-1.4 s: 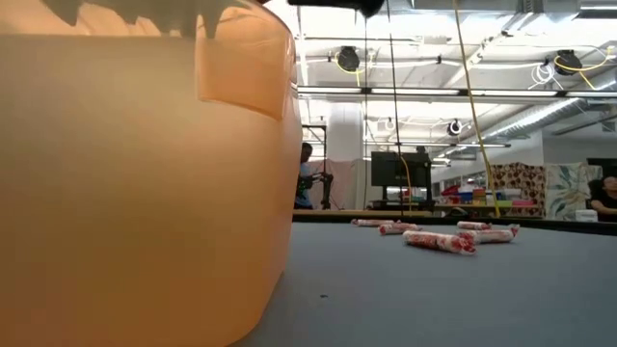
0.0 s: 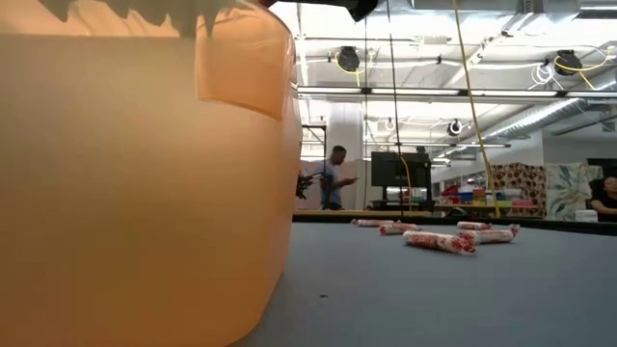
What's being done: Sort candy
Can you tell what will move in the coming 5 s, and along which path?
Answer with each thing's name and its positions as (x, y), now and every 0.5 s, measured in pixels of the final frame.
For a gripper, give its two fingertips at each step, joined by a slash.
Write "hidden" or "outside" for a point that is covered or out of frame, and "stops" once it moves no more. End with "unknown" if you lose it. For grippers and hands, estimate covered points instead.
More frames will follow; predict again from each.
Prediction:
robot's left gripper: outside outside outside outside outside outside outside outside outside (227, 2)/outside (228, 2)/outside
robot's right gripper: outside outside outside outside outside outside outside outside outside outside/(232, 9) (226, 45)/(230, 57)

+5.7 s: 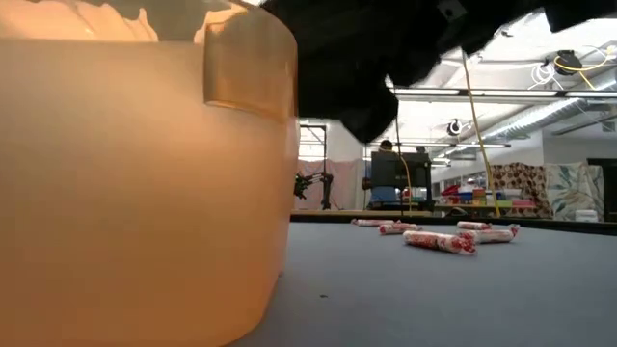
red and white wrapped candy roll: (440, 242) (440, 242) (439, 242) (435, 242) (426, 241) (411, 222) (389, 149) hidden hidden hidden hidden
robot's left gripper: (228, 5)/outside (228, 5)/outside (229, 3)/outside (229, 4)/outside (229, 4)/outside (229, 4)/outside (227, 8)/outside outside outside stops
robot's right gripper: (215, 68)/(231, 104) (346, 13)/(350, 43) (408, 168)/(426, 173) (407, 239)/(426, 237) (416, 249)/(429, 246) (429, 252)/(430, 252) (386, 109)/(387, 110) outside outside outside outside

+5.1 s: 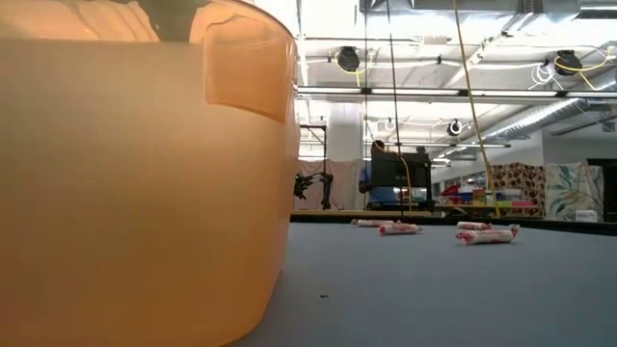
robot's left gripper: outside outside outside outside outside outside outside outside outside outside (229, 10)/outside
robot's right gripper: outside outside outside outside outside outside (206, 3)/(210, 19) (176, 38)/(187, 61) outside (421, 61)/(412, 66) (467, 168)/(451, 163)

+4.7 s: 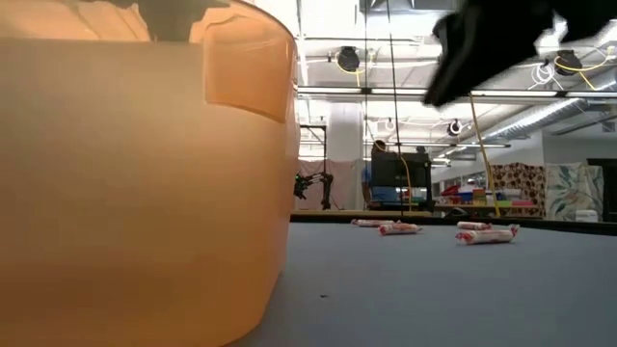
red and white wrapped candy roll: (488, 236) (488, 236) (487, 237) (489, 237) (439, 140) hidden hidden hidden hidden hidden hidden
robot's left gripper: outside (231, 17)/outside (238, 9)/outside (238, 10)/outside (237, 10)/outside outside outside outside outside outside outside
robot's right gripper: (434, 104)/(425, 103) (485, 197)/(466, 192) (506, 244)/(481, 234) (496, 243)/(492, 242) (448, 152)/(445, 154) outside outside outside outside outside outside

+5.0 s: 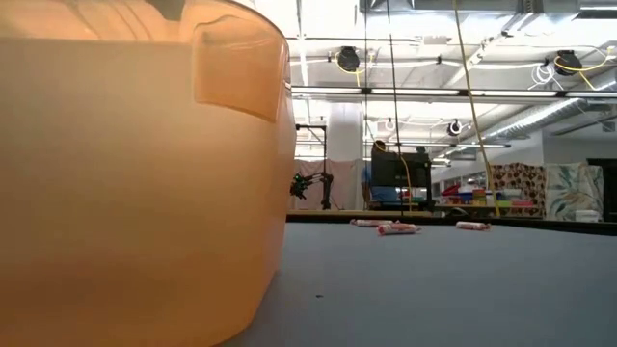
robot's left gripper: outside outside outside outside outside outside outside (94, 54)/(67, 33) (109, 85)/(36, 34) outside outside

